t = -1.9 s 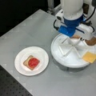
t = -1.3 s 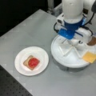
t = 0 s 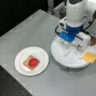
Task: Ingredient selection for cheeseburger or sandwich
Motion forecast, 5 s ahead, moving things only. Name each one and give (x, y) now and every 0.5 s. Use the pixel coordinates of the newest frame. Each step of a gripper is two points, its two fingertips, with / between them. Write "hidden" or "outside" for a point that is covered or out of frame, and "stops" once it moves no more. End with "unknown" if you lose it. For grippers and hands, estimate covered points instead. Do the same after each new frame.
brown burger patty: (91, 41) (91, 41) (91, 41) (91, 41) (91, 41) (91, 41) (90, 39) (88, 37) hidden hidden hidden
yellow cheese slice: (90, 57) (90, 57) (90, 57) (90, 57) (90, 57) (90, 57) (91, 56) (92, 53) (93, 50) (93, 48) (93, 47)
gripper: (68, 40)/(79, 46) (69, 41)/(80, 47) (69, 43)/(80, 50) (69, 44)/(79, 51) (69, 44)/(79, 51) (69, 44)/(80, 50) (69, 45)/(81, 49) (68, 45)/(81, 48) (67, 44)/(80, 46) (67, 45)/(80, 45) (67, 45)/(80, 45)

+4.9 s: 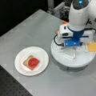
plain bread slice: (63, 34) (62, 35) (60, 36) (59, 36) (59, 37) (58, 37) stops
yellow cheese slice: (93, 47) (92, 46) (92, 44) (91, 43) (91, 42) (91, 42) stops
gripper: (67, 45)/(80, 45) (67, 46)/(80, 45) (67, 47)/(79, 45) (67, 48)/(79, 44) (67, 48)/(79, 44) (67, 48)/(79, 44) (67, 48)/(79, 44) (67, 48)/(79, 44) (68, 48)/(79, 44) (68, 48)/(79, 44) (68, 48)/(80, 44)

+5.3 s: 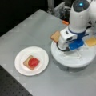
gripper: (69, 48)/(80, 44) (70, 46)/(82, 42) (70, 42)/(83, 38) (66, 33)/(80, 31) (62, 28)/(75, 26) (61, 22)/(74, 22) (60, 23)/(72, 22) (54, 28)/(63, 28) (47, 31)/(54, 30) (47, 34)/(52, 32) (49, 36)/(54, 34)

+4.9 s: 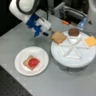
gripper: (48, 36)/(53, 34) (51, 36)/(55, 34) (52, 37)/(56, 34) (53, 35)/(58, 32) (55, 37)/(60, 35) (55, 37)/(60, 34) (56, 37)/(61, 34) (56, 36)/(61, 33) (56, 36)/(61, 33) (55, 36)/(60, 33) (55, 36)/(60, 33)

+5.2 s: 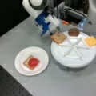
gripper: (55, 36)/(60, 33) (56, 37)/(60, 34) (56, 37)/(61, 34) (56, 37)/(61, 34) (56, 37)/(61, 34) (56, 37)/(61, 34) (56, 37)/(60, 34) (57, 36)/(58, 35) (58, 36)/(58, 35) (58, 36)/(58, 35) (58, 34)/(58, 34)

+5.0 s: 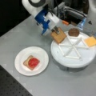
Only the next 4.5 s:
plain bread slice: (59, 36) (58, 36) (57, 37) (53, 39) (46, 43) (41, 46) (35, 50) (30, 52) (29, 52) (29, 53)
gripper: (58, 34)/(58, 34) (58, 33)/(58, 32) (58, 32)/(59, 32) (53, 36)/(54, 37) (45, 40)/(46, 40) (40, 43)/(41, 43) (35, 47)/(36, 47) (28, 49)/(29, 50) (28, 49)/(29, 49) (28, 51)/(29, 51)

